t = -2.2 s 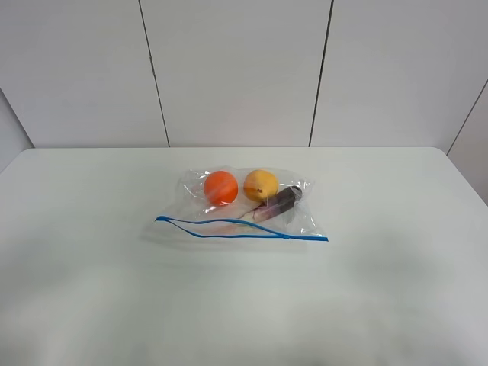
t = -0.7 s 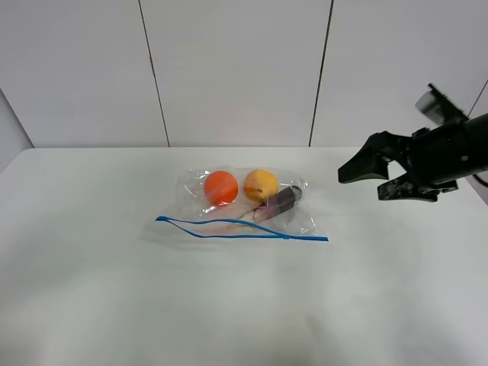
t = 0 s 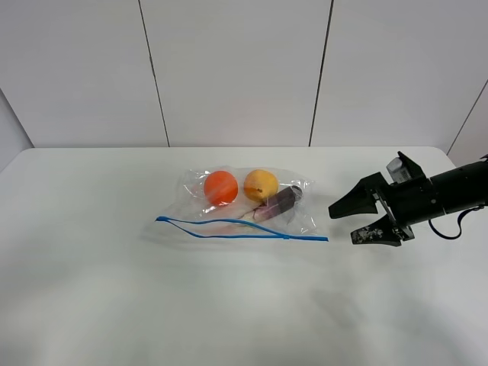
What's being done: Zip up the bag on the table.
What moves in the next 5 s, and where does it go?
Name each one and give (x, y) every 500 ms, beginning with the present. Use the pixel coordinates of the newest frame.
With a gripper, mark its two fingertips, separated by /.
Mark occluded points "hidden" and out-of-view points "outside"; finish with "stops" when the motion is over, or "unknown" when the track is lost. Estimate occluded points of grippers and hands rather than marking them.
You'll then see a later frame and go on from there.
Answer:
clear zip bag with blue zipper and produce: (244, 206) (244, 206) (244, 206) (244, 206) (244, 206) (244, 206) (243, 205) (243, 204) (242, 202) (242, 199) (240, 177)
right gripper: (329, 212)/(352, 238) (319, 221)/(339, 244) (314, 220)/(331, 245) (308, 217)/(324, 244) (299, 217)/(315, 245) (291, 221)/(304, 244) (294, 226)/(303, 243) (296, 231)/(302, 241) (296, 230)/(300, 237) (296, 226)/(298, 232) (291, 182)/(293, 188)

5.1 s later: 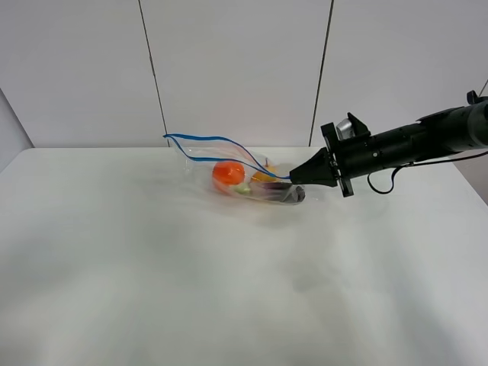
left gripper: outside outside outside outside (188, 22)/(205, 85) (243, 104)/(265, 149) (250, 135)/(264, 185) (259, 150)/(270, 199) (270, 156)/(275, 202) (282, 154)/(281, 196) (284, 159)/(282, 199)

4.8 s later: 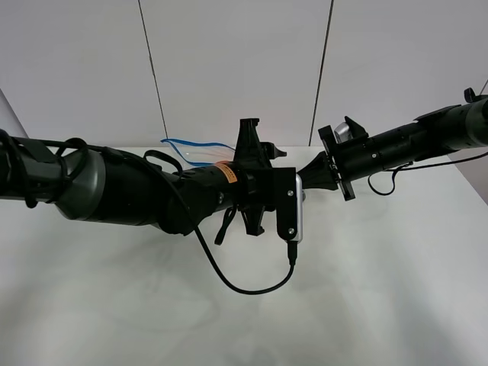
left gripper: (287, 154)/(285, 196) (282, 165)/(279, 202) (277, 169)/(275, 197) (275, 174)/(275, 178) (276, 174)/(276, 178) (280, 175)/(280, 179) (283, 175)/(283, 179) (275, 171)/(275, 175) (266, 166)/(266, 170) (257, 161)/(257, 165) (224, 150)/(225, 154)

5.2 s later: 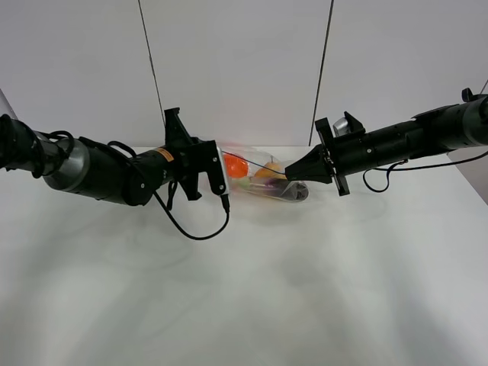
clear zip bag with blue zipper and produce: (244, 170) (243, 171) (243, 172) (243, 173) (243, 173) (243, 174) (242, 174) (242, 174) (242, 174) (242, 178) (241, 189)
left gripper: (213, 146)/(213, 150) (180, 139)/(181, 145) (164, 136)/(170, 151) (136, 133)/(146, 161) (126, 151)/(118, 171) (115, 169)/(89, 181) (103, 174)/(63, 180) (65, 195)/(32, 199) (12, 252)/(0, 259) outside outside
right gripper: (285, 171)/(287, 177) (285, 172)/(287, 178) (287, 176)/(289, 182) (288, 178)/(291, 184) (288, 178)/(291, 184) (288, 178)/(291, 184) (288, 178)/(291, 185) (288, 178)/(291, 185) (288, 179)/(291, 185) (291, 179)/(298, 187) (298, 179)/(319, 194)

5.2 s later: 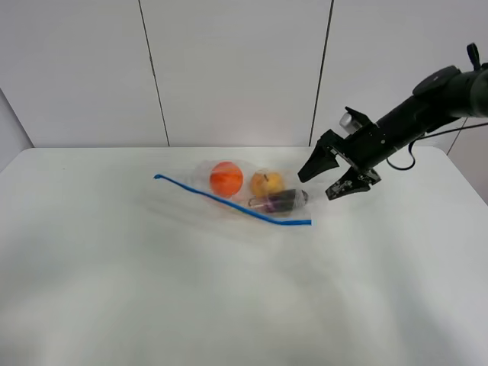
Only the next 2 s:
clear zip bag with blue zipper and produce: (241, 193) (241, 205) stops
right gripper: (300, 178)/(328, 196) (348, 166)/(387, 167) (391, 167)/(442, 163) (445, 251)/(481, 248) outside

